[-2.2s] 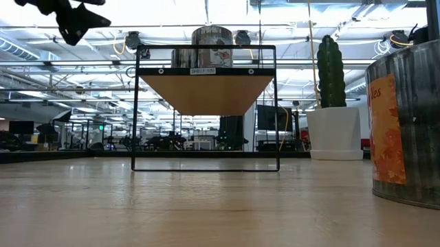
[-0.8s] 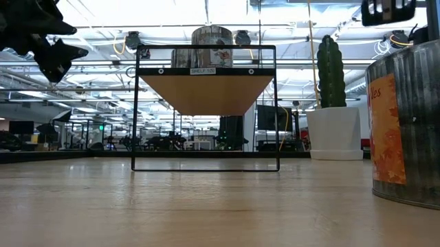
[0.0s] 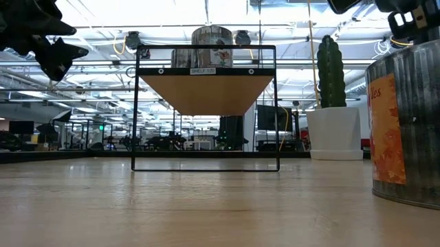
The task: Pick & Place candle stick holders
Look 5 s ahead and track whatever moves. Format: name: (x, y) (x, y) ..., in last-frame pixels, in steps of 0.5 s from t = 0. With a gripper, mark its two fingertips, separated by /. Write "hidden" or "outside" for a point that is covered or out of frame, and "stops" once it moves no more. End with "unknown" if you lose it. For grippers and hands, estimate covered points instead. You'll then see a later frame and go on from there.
corrugated metal candle holder with orange label: (422, 124) (422, 124) (422, 124) (422, 124) (423, 125) (423, 126) (422, 126) (412, 99) (362, 23) (318, 21) (289, 44)
robot's left gripper: (89, 52)/(76, 32) (89, 52)/(75, 33) (89, 52)/(75, 33) (88, 54)/(74, 36) (88, 55)/(74, 36) (88, 55)/(74, 37) (88, 55)/(74, 37) (87, 58)/(73, 40) (87, 58)/(73, 40) (90, 59)/(77, 42) (94, 61)/(85, 45)
robot's right gripper: outside/(415, 5) (438, 20)/outside (431, 47)/outside (430, 52)/outside outside outside outside outside (381, 15)/(381, 15) (324, 18)/(324, 18) (295, 44)/(295, 44)

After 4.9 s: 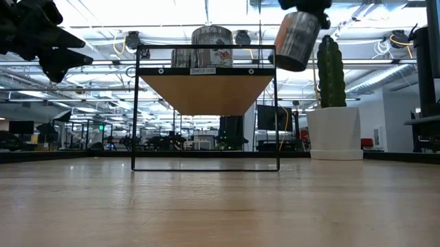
corrugated metal candle holder with orange label: (294, 42) (268, 51) (250, 58) (246, 56) (242, 60) (240, 63) (238, 64) (236, 65) (236, 65) (236, 65) (225, 65)
robot's right gripper: (300, 40)/(300, 40) (273, 48)/(273, 48) (253, 57)/(253, 57) (246, 57)/(246, 57) (240, 64)/(240, 64) (239, 63)/(239, 63) (232, 59)/(232, 60) (234, 50)/(234, 51) (262, 61)/(262, 61) (261, 71)/(261, 71) (249, 66)/(249, 66)

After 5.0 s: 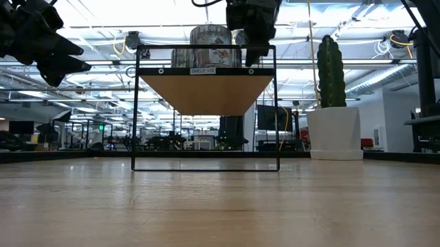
robot's left gripper: (92, 67)/(83, 53) (92, 68)/(83, 53) (89, 54)/(75, 38) (89, 14)/outside outside (89, 5)/outside (89, 6)/outside (89, 6)/outside (89, 5)/outside (94, 17)/(74, 1) (96, 32)/(77, 18)
robot's right gripper: (249, 66)/(249, 66) (260, 50)/(260, 50) (278, 7)/(278, 7) (300, 12)/(300, 12) (312, 23)/(312, 23) (314, 49)/(314, 49) (318, 56)/(318, 56) (331, 28)/(331, 28) (336, 36)/(336, 36) (338, 58)/(338, 58) (333, 75)/(333, 75)

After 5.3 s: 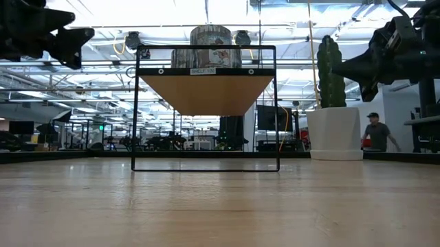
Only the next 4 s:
robot's left gripper: (94, 31)/(74, 16) (91, 38)/(69, 23) (95, 44)/(77, 30) stops

